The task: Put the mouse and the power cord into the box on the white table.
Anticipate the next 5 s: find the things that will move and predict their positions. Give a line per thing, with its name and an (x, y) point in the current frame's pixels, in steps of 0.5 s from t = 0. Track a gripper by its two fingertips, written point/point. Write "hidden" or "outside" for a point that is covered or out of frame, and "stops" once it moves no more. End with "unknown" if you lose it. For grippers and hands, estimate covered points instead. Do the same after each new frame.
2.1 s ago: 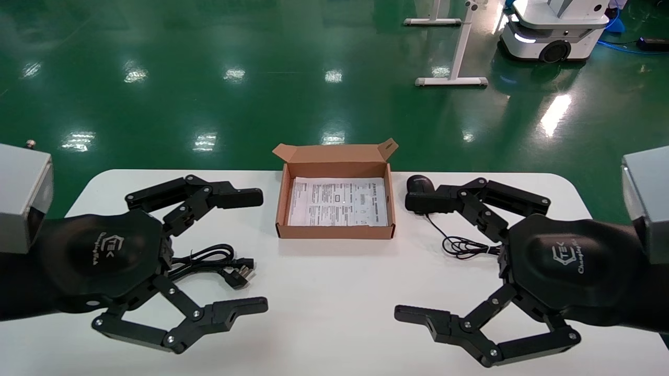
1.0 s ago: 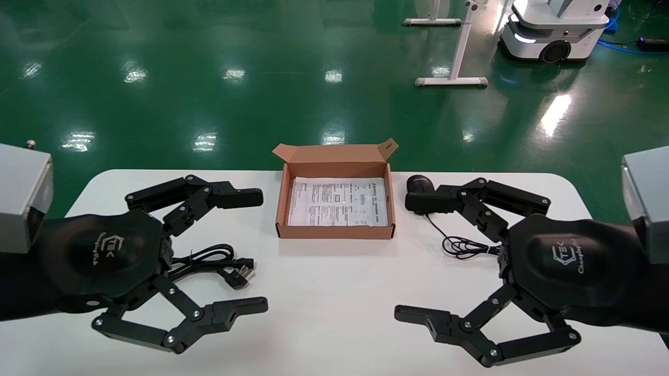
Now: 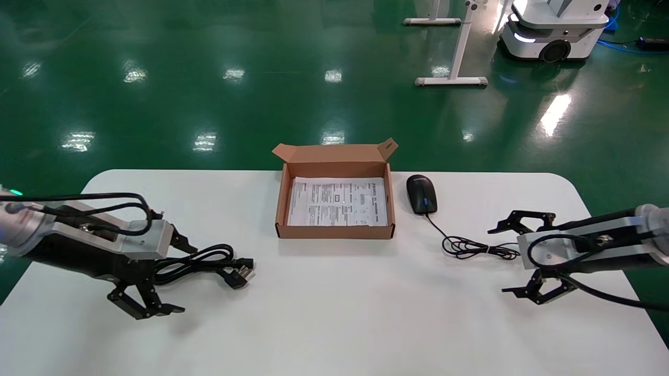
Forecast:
black wired mouse: (422, 195) (422, 195) (422, 195) (422, 195) (422, 194) (420, 192) (407, 184) (375, 166) (344, 149) (333, 144) (336, 147)
black bundled power cord: (204, 266) (204, 266) (204, 266) (204, 266) (204, 267) (204, 268) (204, 239) (208, 171) (211, 102) (216, 108) (219, 121)
left gripper: (199, 251)/(185, 309) (190, 245)/(180, 300) (195, 244)/(189, 297) (199, 244)/(194, 291) (201, 255)/(198, 282) (204, 261)/(202, 269) (207, 230)/(206, 236) (207, 162)/(206, 168) (207, 94)/(206, 100) (210, 100)/(209, 106) (215, 112)/(214, 118)
right gripper: (488, 232)/(502, 290) (473, 213)/(484, 266) (471, 208)/(478, 261) (473, 217)/(480, 265) (471, 226)/(475, 256) (472, 231)/(473, 242) (455, 212)/(456, 218) (409, 174)/(410, 181) (364, 137)/(365, 143) (354, 99)/(355, 106) (349, 97)/(350, 103)

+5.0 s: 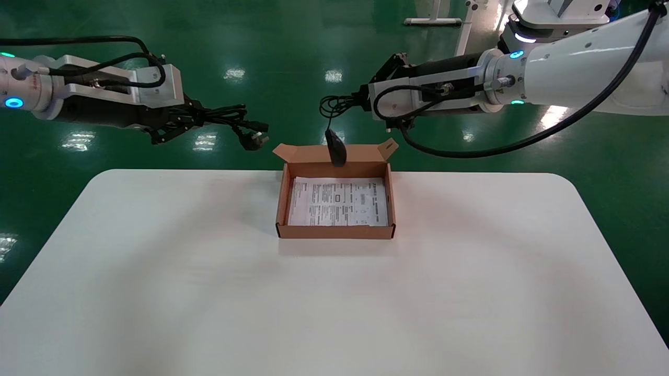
black wired mouse: (336, 147) (322, 189) (323, 201) (326, 205) (330, 209) stops
black bundled power cord: (219, 121) (222, 127) (226, 130) (231, 131) (235, 132) (304, 141) (345, 180) (341, 183) (333, 181) stops
left gripper: (215, 112)/(214, 118) (217, 119)/(216, 125) (221, 121)/(220, 127) (226, 122)/(225, 128) (231, 123)/(230, 129) (302, 133)/(301, 139) (345, 171)/(344, 178) (342, 172)/(341, 186) (340, 166)/(337, 208) (327, 158)/(328, 219) (301, 157)/(319, 223)
right gripper: (349, 97)/(350, 103) (340, 139)/(341, 145) (337, 150)/(339, 166) (336, 153)/(340, 180) (335, 156)/(341, 195) (417, 116)/(424, 167) (450, 114)/(456, 166) (450, 116)/(453, 171) (430, 121)/(425, 179) (414, 130)/(398, 191) (409, 141)/(387, 211)

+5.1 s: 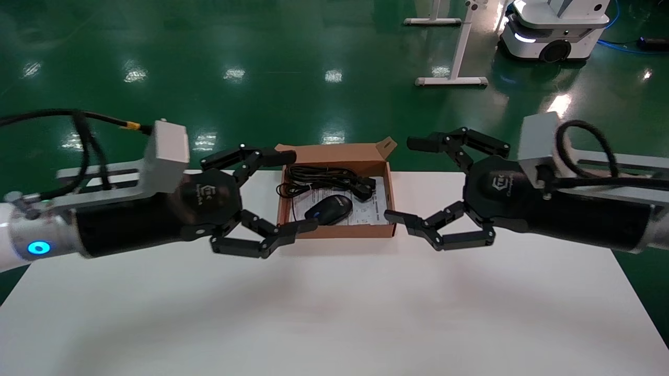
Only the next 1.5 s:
left gripper: (296, 157)/(317, 223) (269, 187)/(277, 284) (261, 203)/(263, 316) (261, 198)/(266, 308)
right gripper: (408, 143)/(385, 215) (406, 185)/(391, 284) (406, 209)/(397, 326) (406, 204)/(395, 316)

